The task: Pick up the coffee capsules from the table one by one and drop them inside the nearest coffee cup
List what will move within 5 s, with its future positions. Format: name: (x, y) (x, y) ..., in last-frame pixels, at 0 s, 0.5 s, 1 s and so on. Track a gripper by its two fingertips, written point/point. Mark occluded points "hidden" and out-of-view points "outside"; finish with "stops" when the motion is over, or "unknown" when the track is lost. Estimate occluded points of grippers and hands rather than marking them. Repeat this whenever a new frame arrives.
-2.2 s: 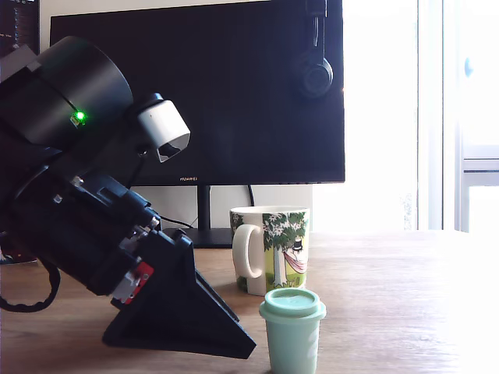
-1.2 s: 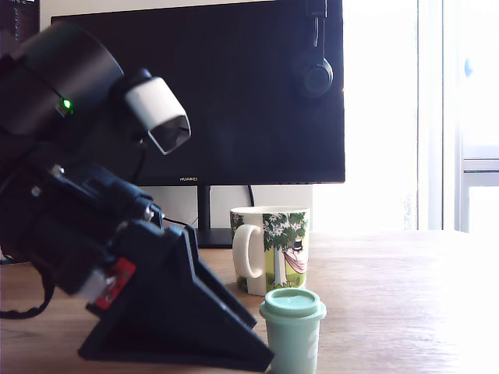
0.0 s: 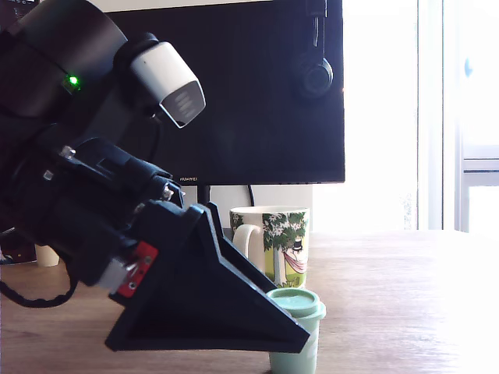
mint green coffee capsule: (292, 331) (292, 331) (292, 331) (291, 328) (296, 296) (307, 244) (289, 207) (263, 174) (253, 145) (261, 161) (265, 192)
gripper: (284, 306)/(306, 340) (293, 342)/outside (302, 342)/outside (301, 348)/outside (306, 353)/(318, 372) (323, 298)/(339, 309) (285, 185)/(300, 185) (262, 170)/(276, 168) (255, 164)/(269, 161) (257, 188)/(272, 185) (261, 225)/(276, 223)

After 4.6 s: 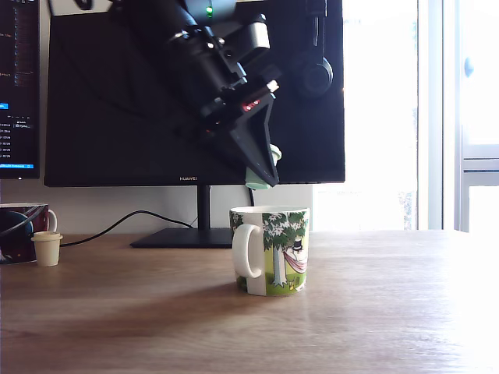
mint green coffee capsule: (264, 167) (265, 198) (268, 191) hidden hidden hidden hidden hidden hidden hidden hidden
gripper: (262, 188)/(277, 185) (262, 222)/(277, 220) (265, 211)/(281, 209) (250, 217)/(280, 212) (250, 186)/(289, 177) (248, 116)/(266, 109) (174, 111)/(174, 111) (86, 156)/(86, 156) (3, 192)/(4, 192) outside outside

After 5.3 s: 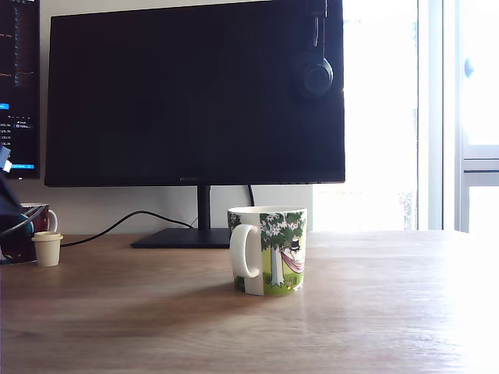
beige coffee capsule: (48, 249) (48, 249) (48, 249) (49, 249) (51, 248) (53, 248) hidden hidden hidden (56, 194) (22, 149)
gripper: outside/(14, 208) outside/(49, 217) (11, 247)/(66, 241) (31, 247)/(82, 242) (43, 257)/(91, 251) (55, 257)/(101, 252) (63, 258)/(93, 256) (73, 259)/(87, 258) (75, 260)/(89, 258) (65, 213)/(79, 211) (14, 168)/(30, 166)

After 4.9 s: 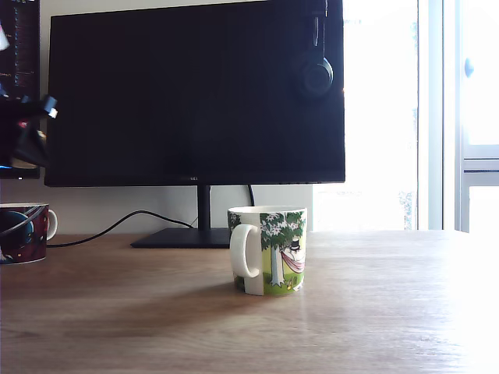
beige coffee capsule: (28, 149) (0, 147) (0, 143) (1, 158) (3, 158) (1, 168) (0, 173) (4, 166) (3, 167) (3, 167) hidden
gripper: (29, 166)/(45, 164) outside/(6, 171) outside/(6, 164) (5, 175)/(21, 173) (12, 164)/(28, 163) outside/(14, 183) outside/(12, 187) (9, 182)/(24, 180) (8, 183)/(23, 182) (8, 183)/(23, 182) (3, 183)/(43, 178)

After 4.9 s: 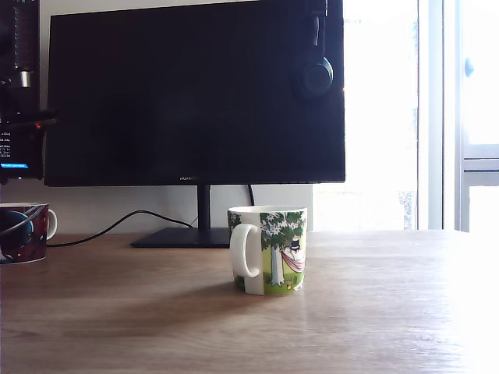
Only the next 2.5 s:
gripper: (4, 183)/(39, 179) (23, 182)/(52, 175) (43, 159)/(46, 158) (24, 116)/(24, 116) outside outside

